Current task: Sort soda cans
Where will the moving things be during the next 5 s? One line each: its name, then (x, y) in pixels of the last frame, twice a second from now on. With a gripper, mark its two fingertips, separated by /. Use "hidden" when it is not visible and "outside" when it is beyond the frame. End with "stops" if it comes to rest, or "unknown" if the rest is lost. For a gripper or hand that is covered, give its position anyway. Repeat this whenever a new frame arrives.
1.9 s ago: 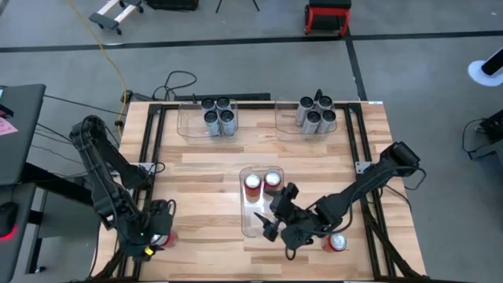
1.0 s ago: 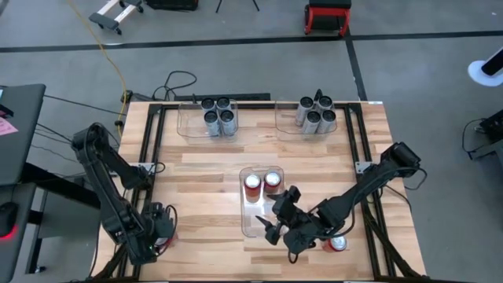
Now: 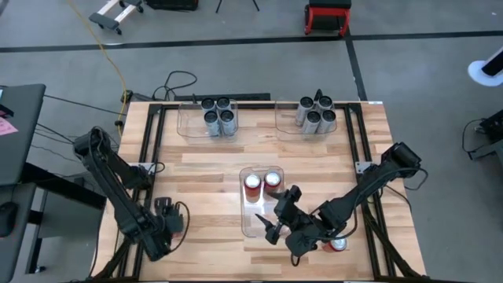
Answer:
red soda can: (170, 233) (191, 215) (211, 188) (228, 171) (244, 188) (255, 200) (265, 208) (270, 218) (270, 224) stops
robot's left gripper: (172, 218)/(171, 236) (191, 202)/(191, 220) (209, 176)/(211, 194) (220, 154)/(223, 171) (243, 179)/(240, 196) (250, 188)/(246, 205) (254, 187)/(250, 205) (250, 188)/(246, 203) (244, 195)/(240, 211) (222, 191)/(222, 207) (218, 193)/(219, 208)
robot's right gripper: (256, 215)/(267, 194) (268, 214)/(281, 193) (280, 209)/(294, 191) (285, 207)/(300, 190) (293, 211)/(308, 194) (298, 210)/(313, 194) (300, 213)/(315, 196) (297, 211)/(311, 194) (274, 218)/(281, 196) (275, 217)/(276, 198) (276, 227)/(274, 210)

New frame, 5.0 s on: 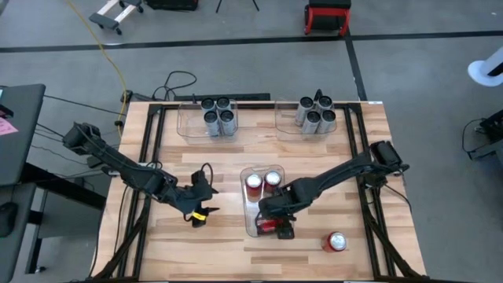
red soda can: (270, 223) (269, 224) (264, 225) (261, 222) (262, 211) hidden (266, 201) stops
robot's right gripper: (276, 227)/(274, 210) (276, 227)/(274, 211) (271, 225)/(269, 211) (266, 225)/(264, 211) (268, 215)/(266, 200) (270, 207)/(270, 197) (277, 203)/(277, 196) (279, 197)/(281, 190) (269, 201)/(270, 194) (278, 198)/(280, 191) (271, 201)/(273, 194)

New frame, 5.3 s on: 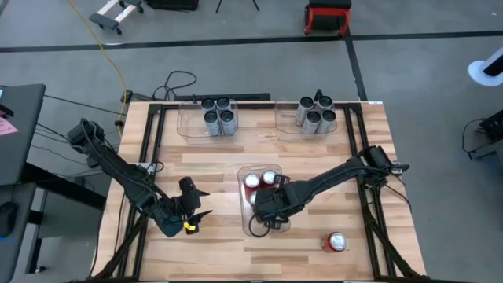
red soda can: (334, 242) (334, 242) (334, 242) (334, 242) (334, 242) hidden hidden hidden hidden hidden (303, 224)
robot's left gripper: (210, 196)/(212, 211) (210, 196)/(212, 211) (209, 196)/(211, 211) (210, 194)/(211, 210) (212, 187)/(214, 202) stops
robot's right gripper: (269, 203)/(270, 196) (264, 204)/(266, 198) (281, 204)/(284, 198) (331, 222)/(337, 215) (346, 246)/(356, 232) (342, 249)/(354, 233) (333, 249)/(345, 229) (332, 250)/(343, 228) (333, 252)/(343, 231) (333, 251)/(340, 235) (328, 237)/(334, 220)

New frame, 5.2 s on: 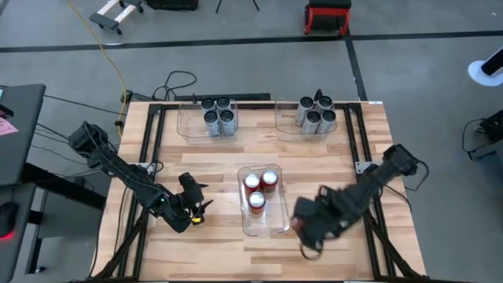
red soda can: (303, 224) (276, 196) hidden hidden hidden (273, 198) stops
robot's left gripper: (209, 187)/(213, 201) (209, 188)/(213, 202) (210, 189)/(214, 203) (210, 189)/(214, 203) (213, 188)/(217, 203) (213, 186)/(217, 200) (217, 185)/(220, 200) (203, 180)/(205, 187) (194, 171)/(195, 174) (207, 179)/(207, 179) (219, 171)/(219, 171)
robot's right gripper: (310, 228)/(316, 211) (286, 205)/(290, 189) (279, 205)/(281, 189) (273, 204)/(277, 184) (270, 206)/(274, 185) (282, 213)/(284, 192) (276, 188)/(282, 171) (284, 179)/(285, 178) (303, 155)/(303, 155) (314, 159)/(314, 159) (319, 164)/(319, 164)

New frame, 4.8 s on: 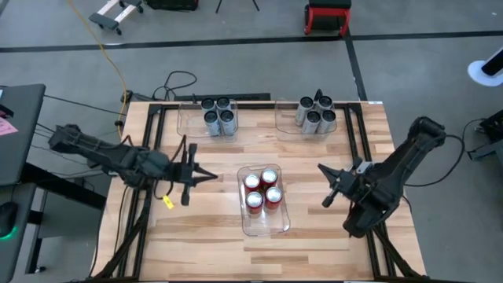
robot's left gripper: (217, 178)/(217, 178) (226, 171)/(226, 171) (229, 172)/(229, 172) (227, 166)/(227, 166) (228, 147)/(228, 147) (230, 143)/(230, 143) (221, 144)/(221, 144) (210, 146)/(210, 146) (211, 156)/(211, 156) (194, 154)/(194, 154) (196, 158)/(196, 158)
robot's right gripper: (318, 166)/(318, 166) (318, 162)/(318, 162) (320, 166)/(320, 166) (333, 149)/(333, 149) (336, 151)/(336, 151) (330, 151)/(330, 151) (316, 144)/(316, 144) (311, 144)/(311, 144) (303, 145)/(303, 145) (307, 154)/(307, 153) (315, 153)/(315, 153)

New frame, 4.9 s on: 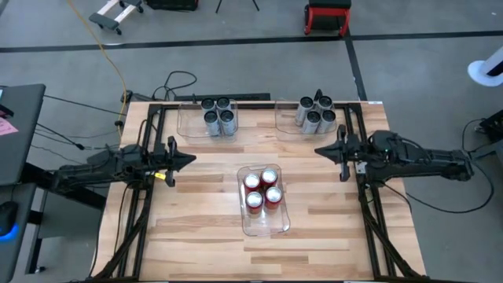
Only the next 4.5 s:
robot's left gripper: (196, 157)/(196, 157) (198, 159)/(199, 159) (199, 160)/(199, 160) (199, 160)/(199, 160) (199, 158)/(199, 158) (199, 163)/(199, 163) (197, 175)/(197, 175) stops
robot's right gripper: (314, 150)/(314, 150) (311, 153)/(311, 153) (312, 159)/(312, 158) (319, 160)/(319, 160) (317, 167)/(317, 167) (315, 175)/(315, 174) stops

